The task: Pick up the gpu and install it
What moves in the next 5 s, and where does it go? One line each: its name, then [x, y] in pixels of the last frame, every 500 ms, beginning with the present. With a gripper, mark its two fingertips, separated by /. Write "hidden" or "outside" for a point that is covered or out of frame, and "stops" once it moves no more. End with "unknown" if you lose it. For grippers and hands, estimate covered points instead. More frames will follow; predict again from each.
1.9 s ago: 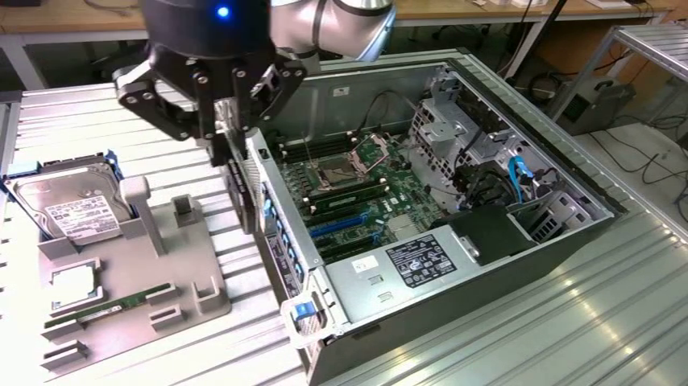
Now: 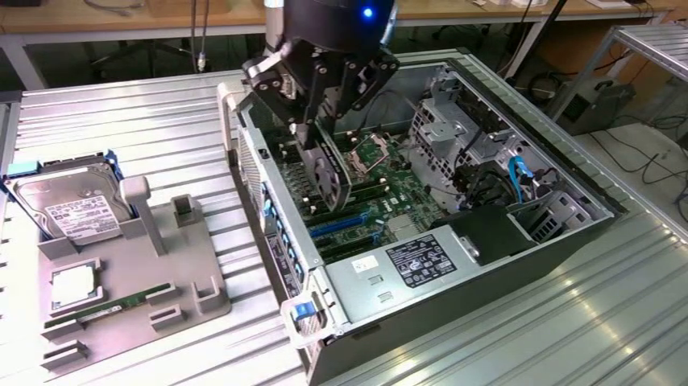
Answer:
graphics card with black fan: [320, 159] [342, 156] [364, 154] [375, 153] [380, 152] [384, 151] stops
gripper: [331, 141]/[317, 144] [360, 142]/[347, 145] [378, 142]/[366, 146] [393, 142]/[382, 145] [399, 141]/[388, 144] [399, 141]/[388, 144] [399, 141]/[388, 144] [398, 141]/[388, 144] [397, 141]/[387, 145] stops

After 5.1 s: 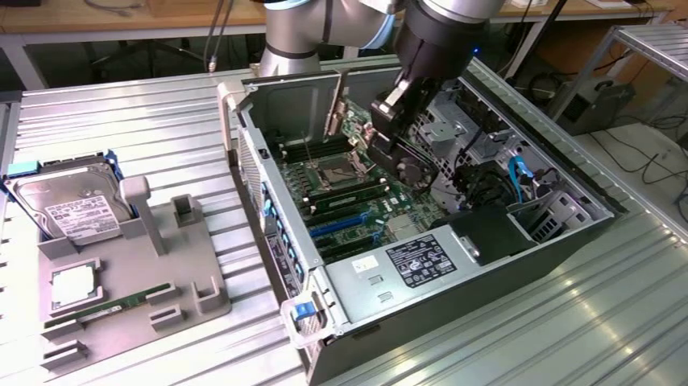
graphics card with black fan: [385, 149] [382, 151] [380, 153] [379, 155] [378, 159] [377, 163] [376, 168] [374, 172] [373, 177] [371, 180] [367, 183]
gripper: [392, 142]/[385, 149] [390, 144]/[385, 151] [389, 146]/[384, 154] [386, 150]/[384, 158] [384, 154]/[383, 162] [383, 157]/[383, 167] [381, 161]/[383, 171] [379, 166]/[383, 176] [378, 171]/[383, 180] [376, 176]/[382, 185] [372, 177]/[377, 186]

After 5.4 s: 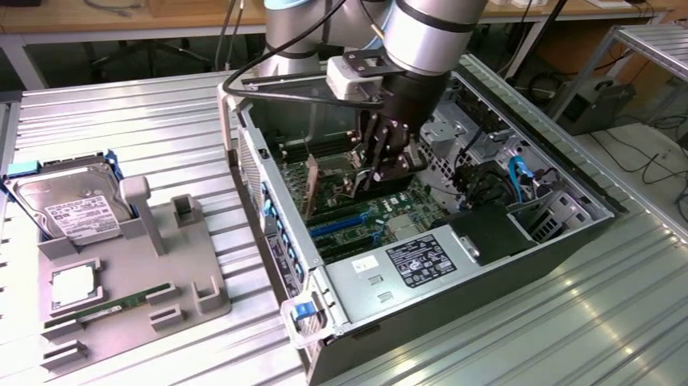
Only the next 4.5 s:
graphics card with black fan: [362, 184] [358, 187] [353, 189] [348, 192] [344, 196] [342, 202] [340, 207] stops
gripper: [366, 178]/[371, 187] [359, 177]/[364, 186] [353, 184]/[358, 193] [351, 189]/[356, 197] [349, 194]/[354, 203] [347, 199]/[352, 207] [347, 202]/[352, 211] stops

